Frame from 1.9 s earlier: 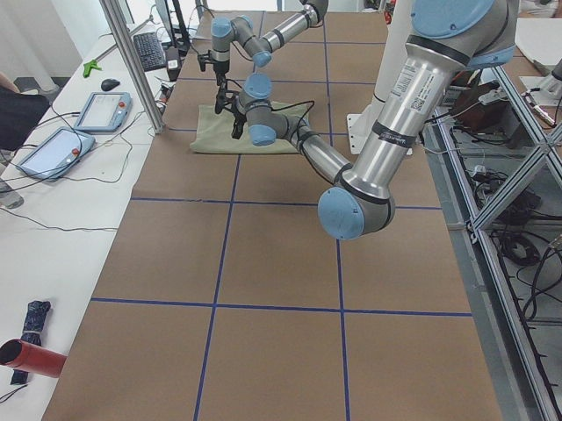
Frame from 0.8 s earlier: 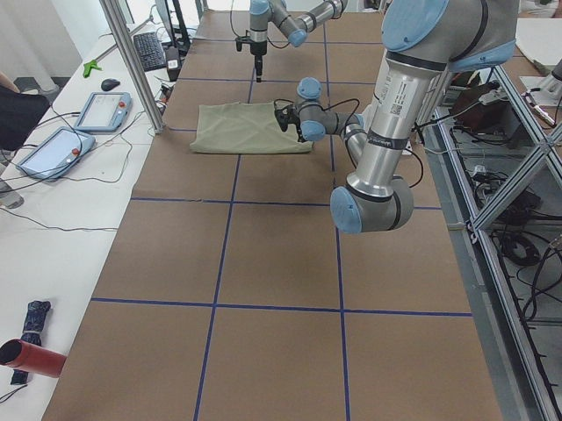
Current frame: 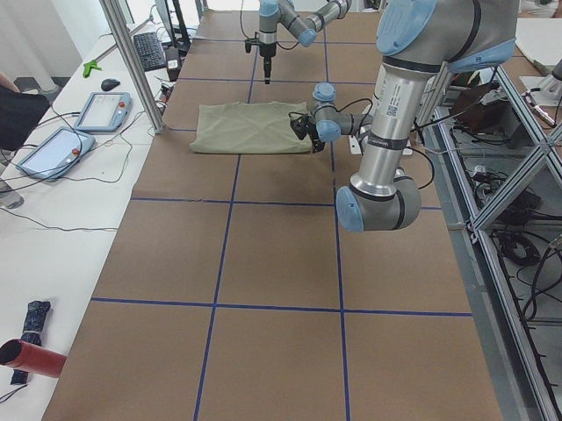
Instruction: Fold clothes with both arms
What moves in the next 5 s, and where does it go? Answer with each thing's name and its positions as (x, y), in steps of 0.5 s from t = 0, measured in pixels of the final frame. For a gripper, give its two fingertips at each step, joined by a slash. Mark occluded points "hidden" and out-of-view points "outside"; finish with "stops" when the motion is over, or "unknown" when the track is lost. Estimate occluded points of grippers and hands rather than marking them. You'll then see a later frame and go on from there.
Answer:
robot's left gripper: (314, 152)/(304, 138) (311, 152)/(303, 140) (310, 152)/(302, 140) (309, 151)/(302, 142) (308, 149)/(304, 144) (308, 145)/(307, 144) (310, 140)/(309, 139) stops
robot's right gripper: (268, 85)/(268, 77) (269, 87)/(269, 78) (269, 87)/(269, 79) (269, 88)/(269, 79) (269, 88)/(269, 79) (270, 88)/(270, 79) (279, 95)/(282, 87) (295, 108)/(301, 99) (300, 113)/(310, 105) (303, 116)/(312, 107) (303, 116)/(312, 108)

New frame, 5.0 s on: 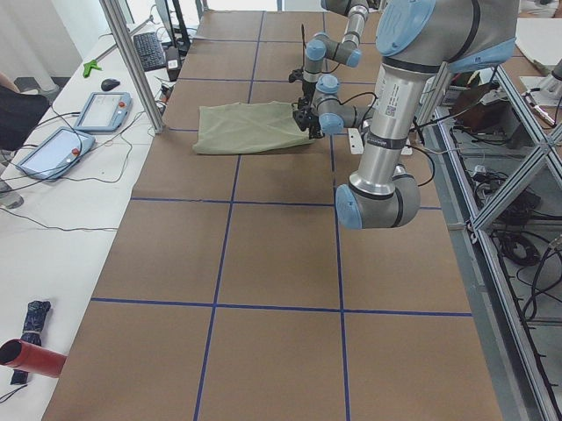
olive green shirt: (253, 128) (255, 128) (258, 128) (260, 128) (269, 130) (278, 131) (275, 133) (269, 135) (265, 137) stops
robot's left gripper: (311, 138)/(311, 137) (311, 139)/(311, 138) (311, 139)/(310, 138) (318, 131)/(318, 131) (339, 119)/(339, 119) (338, 124)/(338, 123) (302, 128)/(301, 128) (280, 128)/(279, 127) (264, 135)/(263, 134) (243, 141)/(241, 138) (227, 152)/(222, 137)
robot's right gripper: (303, 116)/(312, 108) (305, 116)/(309, 112) (307, 114)/(307, 114) (308, 109)/(309, 109) (324, 98)/(324, 98) (318, 95)/(318, 95) (288, 93)/(288, 93) (267, 95)/(267, 95) (257, 102)/(257, 102) (244, 110)/(248, 109) (230, 106)/(243, 102)

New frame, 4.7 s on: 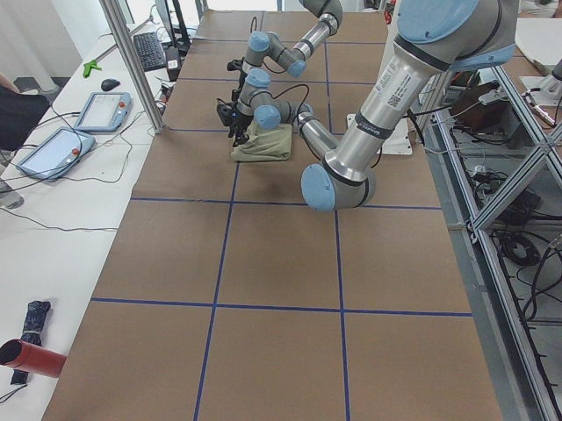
robot's left gripper: (234, 146)/(231, 139) (224, 155)/(219, 138) (210, 171)/(209, 152) (207, 180)/(207, 161) (208, 181)/(208, 162) (205, 182)/(205, 163) (193, 189)/(195, 169) (178, 207)/(186, 186) (168, 256)/(186, 233) (187, 296)/(209, 271) (199, 311)/(219, 285)
robot's right gripper: (237, 110)/(244, 108) (233, 105)/(245, 102) (255, 122)/(262, 114) (259, 135)/(261, 124) (244, 135)/(246, 122) (231, 128)/(233, 115) (228, 122)/(230, 110) (231, 84)/(231, 74) (243, 43)/(241, 35) (264, 24)/(262, 18) (272, 21)/(271, 15)

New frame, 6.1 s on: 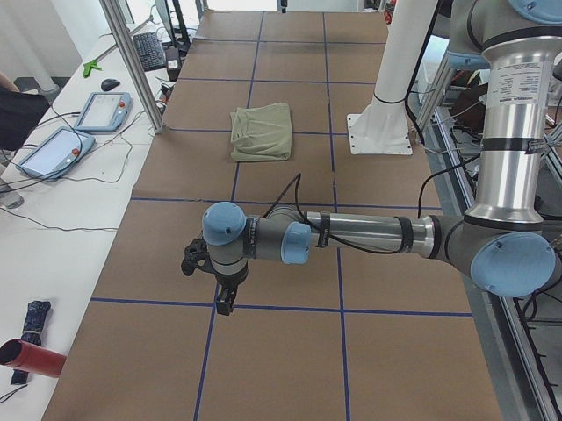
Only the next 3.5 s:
robot's right gripper: (285, 15)/(287, 10) (287, 12)/(289, 7) (288, 9)/(290, 3) (292, 5)/outside (294, 6)/outside (293, 6)/outside stops

